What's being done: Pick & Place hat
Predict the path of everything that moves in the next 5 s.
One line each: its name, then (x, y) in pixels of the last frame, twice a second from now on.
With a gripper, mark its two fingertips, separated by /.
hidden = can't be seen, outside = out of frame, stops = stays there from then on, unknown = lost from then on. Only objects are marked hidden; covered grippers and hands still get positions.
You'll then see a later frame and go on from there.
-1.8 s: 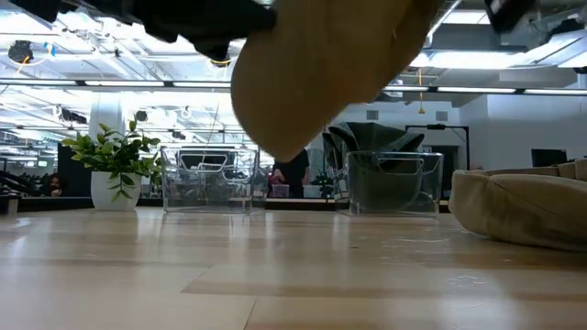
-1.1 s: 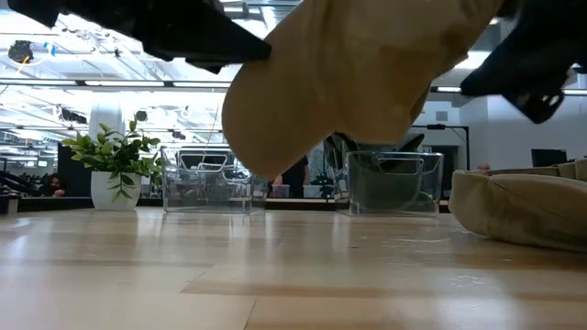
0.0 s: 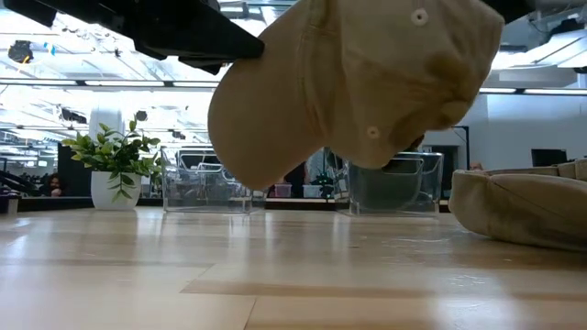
tan baseball cap: (358, 75) (362, 73) (350, 84) (353, 84) (352, 87) (352, 85) (352, 84) (337, 84) (341, 81) stops
robot's left gripper: (265, 52)/(264, 51) (264, 56)/(263, 55) (260, 66)/(260, 66) (263, 59)/(263, 59) (260, 67)/(259, 67) (270, 53)/(270, 53) (269, 59)/(269, 58) (275, 65)/(275, 65) (276, 59)/(276, 58) stops
robot's right gripper: (344, 128)/(344, 128) (361, 83)/(361, 83) (374, 18)/(374, 18) (357, 127)/(357, 127) (372, 21)/(372, 21) outside (483, 3)/(476, 40) (527, 12)/(518, 40) (508, 64)/(504, 80) stops

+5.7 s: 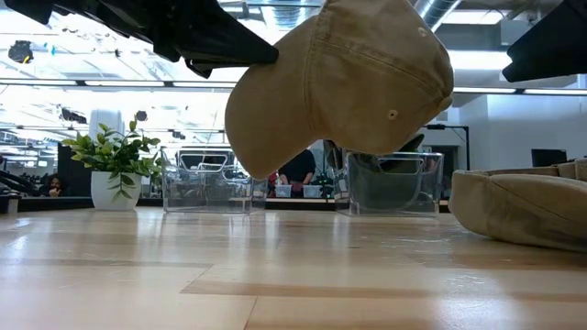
tan baseball cap: (341, 81) (348, 68) (343, 61) (328, 58) (322, 54) (327, 51) stops
robot's left gripper: (276, 58)/(276, 58) (279, 49)/(279, 49) (280, 53)/(280, 54) (267, 53)/(267, 54) (262, 44)/(262, 45) (264, 38)/(264, 39) (267, 33)/(267, 34) stops
robot's right gripper: (509, 64)/(505, 79) (500, 55)/(497, 73) (421, 23)/(427, 47) outside (427, 48)/(438, 55) (458, 66)/(463, 75) (447, 60)/(448, 65) (398, 50)/(409, 89) (388, 31)/(399, 76) (375, 50)/(386, 88) (367, 51)/(368, 52)

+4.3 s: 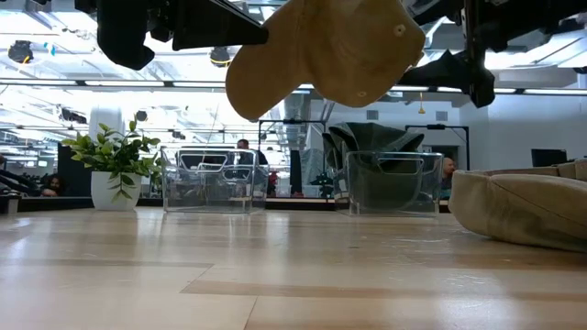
tan baseball cap: (328, 48) (327, 48) (335, 59) (362, 110) (378, 110) (394, 105) (395, 100) (407, 93) (461, 134) (461, 128) (446, 110)
robot's left gripper: (267, 34)/(267, 34) (267, 34)/(267, 34) (267, 34)/(267, 34) (271, 25)/(268, 27) (273, 11)/(274, 1) (284, 9)/outside (284, 9)/outside (284, 9)/outside (284, 2)/outside (284, 2)/outside outside
robot's right gripper: (382, 39)/(393, 81) (366, 62)/(367, 65) (368, 50)/(368, 51) (368, 50)/(368, 50) (381, 34)/(381, 34) (393, 24)/(393, 24) (394, 24)/(394, 24) outside (438, 117)/(438, 117) (430, 109)/(430, 109) (426, 25)/(426, 25)

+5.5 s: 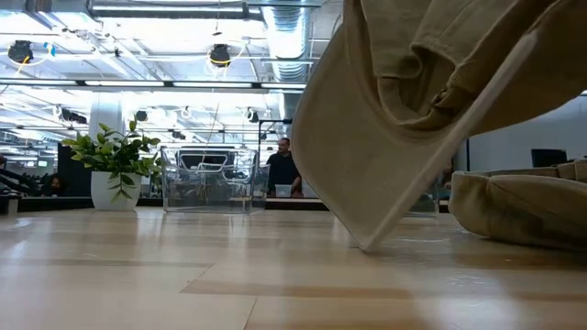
tan baseball cap: (431, 92) (438, 92) (440, 92) (435, 92) (427, 92) (429, 91) (427, 91) (413, 93) (408, 93) (372, 100) (327, 109)
robot's left gripper: outside outside outside outside outside (370, 15)/outside (376, 11)/outside (375, 0)/outside (368, 10)/(368, 10) (323, 7)/(323, 7) (281, 5)/(281, 5)
robot's right gripper: outside outside outside (438, 14)/(438, 14) outside outside outside outside (420, 6)/(406, 43) outside/(422, 19) outside/(423, 15)

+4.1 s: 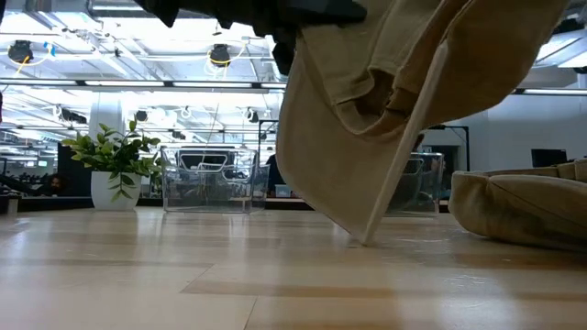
tan baseball cap: (407, 93) (363, 102) (319, 111) (274, 119) (261, 122) (249, 125) (238, 129) (233, 137) (213, 171) (216, 171) (224, 168)
robot's left gripper: (364, 17)/(364, 17) outside (280, 23)/(280, 23) (270, 83)/(270, 83) (246, 102)/(246, 102) (227, 93)/(227, 93) (207, 113)/(207, 113) (192, 134)/(192, 134) (181, 140)/(181, 140) (198, 133)/(198, 133) (229, 143)/(229, 143)
robot's right gripper: outside/(408, 36) outside/(424, 13) outside/(424, 15) outside/(427, 21) outside/(429, 24) outside/(429, 25) outside/(436, 19) stops

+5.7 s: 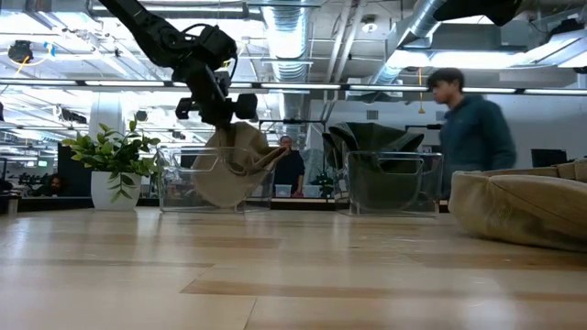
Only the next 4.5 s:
tan baseball cap: (530, 205) (530, 205) (530, 205) (530, 205) (530, 205) (530, 205) (530, 205) (530, 205) (530, 205) (548, 192)
robot's left gripper: (228, 129)/(228, 129) (227, 125)/(233, 126) (245, 105)/(252, 104) (236, 138)/(239, 137) (233, 153)/(234, 153) (249, 122)/(249, 122) (287, 13)/(287, 13) (317, 24)/(317, 24) (327, 41)/(327, 40) (336, 22)/(336, 22)
robot's right gripper: outside/(436, 18) outside/(436, 18) outside/(436, 18) outside/(437, 18) outside/(437, 18) outside/(436, 18) (484, 82)/(479, 104) outside outside outside

